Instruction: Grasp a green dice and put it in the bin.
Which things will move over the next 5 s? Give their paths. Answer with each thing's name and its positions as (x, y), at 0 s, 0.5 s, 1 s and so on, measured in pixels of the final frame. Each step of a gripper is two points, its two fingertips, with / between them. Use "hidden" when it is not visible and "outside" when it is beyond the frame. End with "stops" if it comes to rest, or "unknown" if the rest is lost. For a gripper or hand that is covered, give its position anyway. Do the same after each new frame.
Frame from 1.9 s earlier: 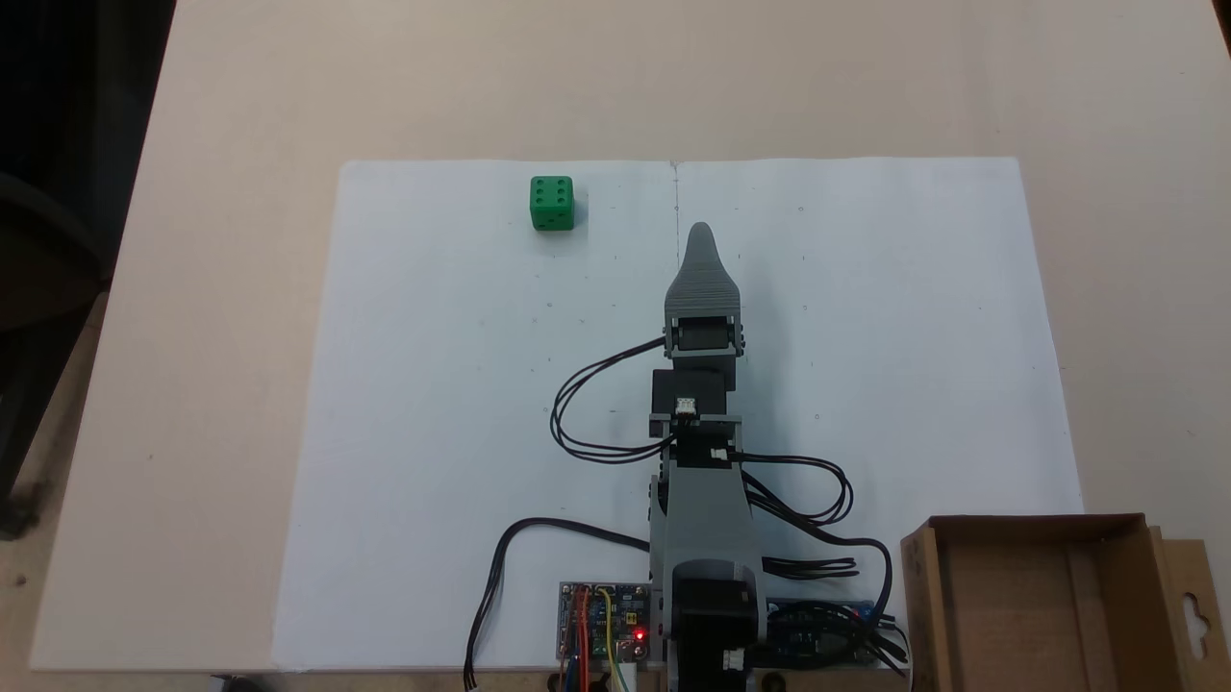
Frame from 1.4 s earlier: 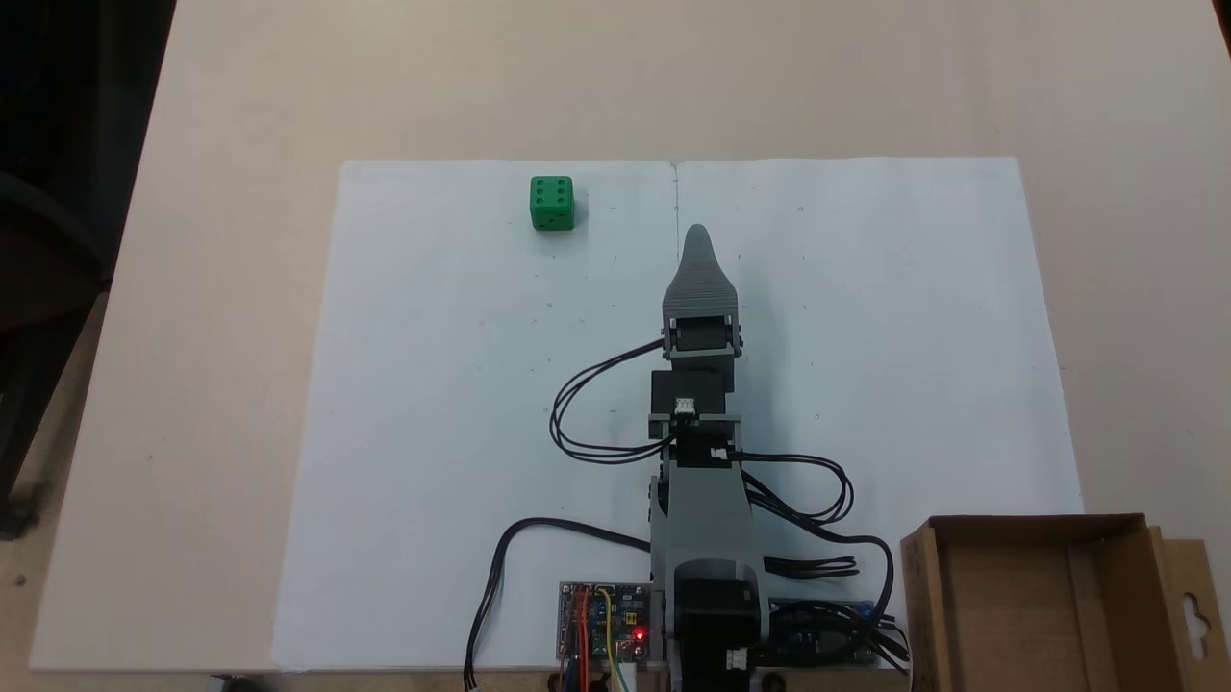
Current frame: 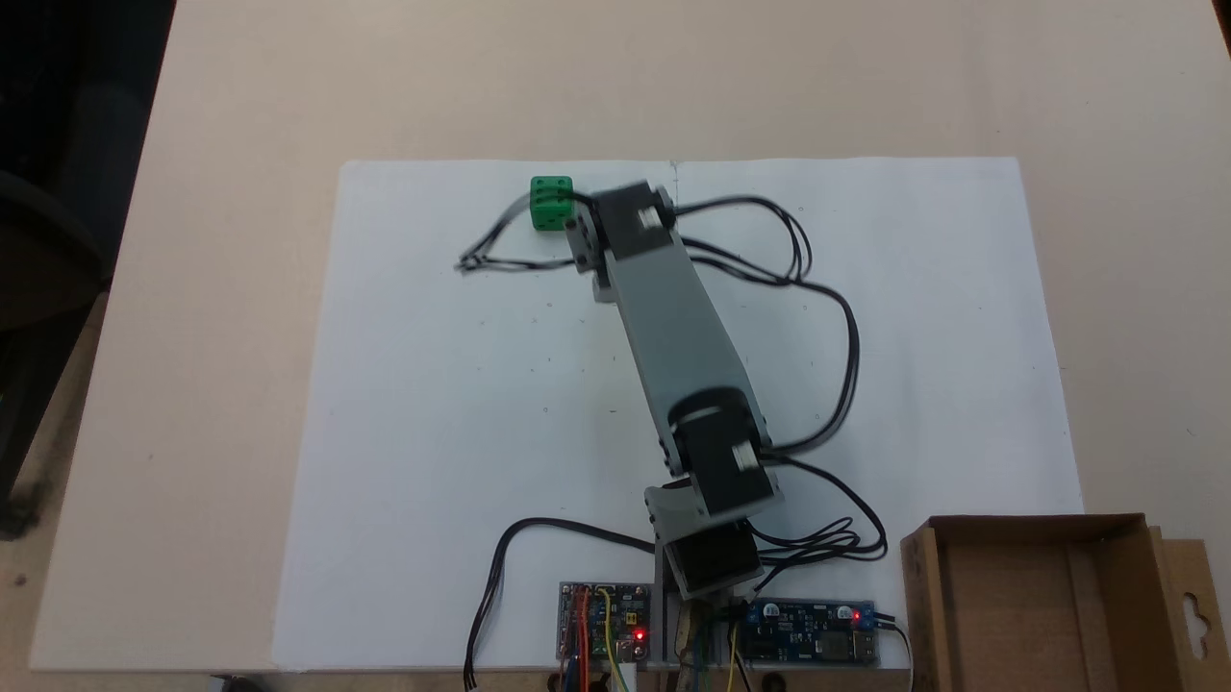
gripper: (602, 206)/(608, 269) (590, 164)/(586, 223) (547, 128)/(543, 181) (553, 159)/(549, 206) (551, 160)/(547, 206) (553, 170)/(549, 215) (555, 182)/(551, 222) (555, 197)/(553, 225) (574, 193)/(569, 221) (791, 99)/(767, 128) (1082, 229)/(1038, 247)

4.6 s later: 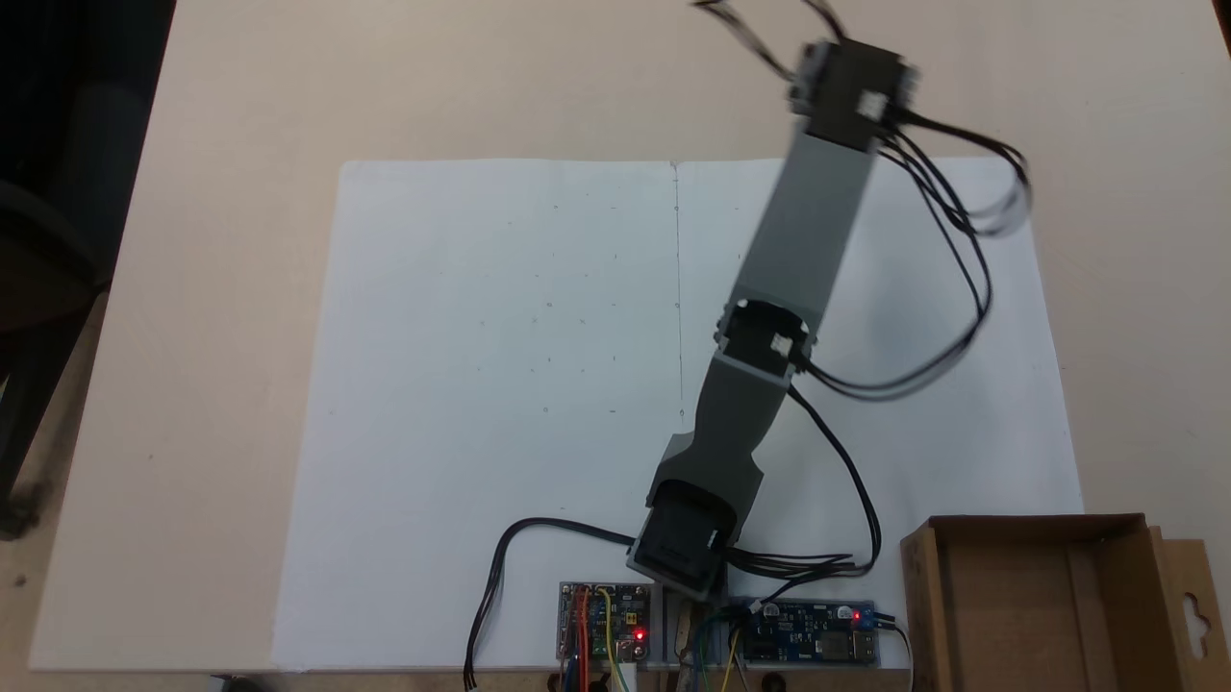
green dice: hidden hidden hidden hidden (1068, 644) (1039, 646) (1018, 648) stops
gripper: (858, 110)/(829, 137) (1125, 277)/(1077, 291) (1206, 544)/(1153, 540) (1160, 607)/(1110, 602) (1200, 612)/(1105, 602) outside/(1119, 514) (931, 133)/(877, 209) (714, 194)/(705, 268) (675, 194)/(673, 263) (698, 220)/(691, 280) (703, 244)/(694, 295)

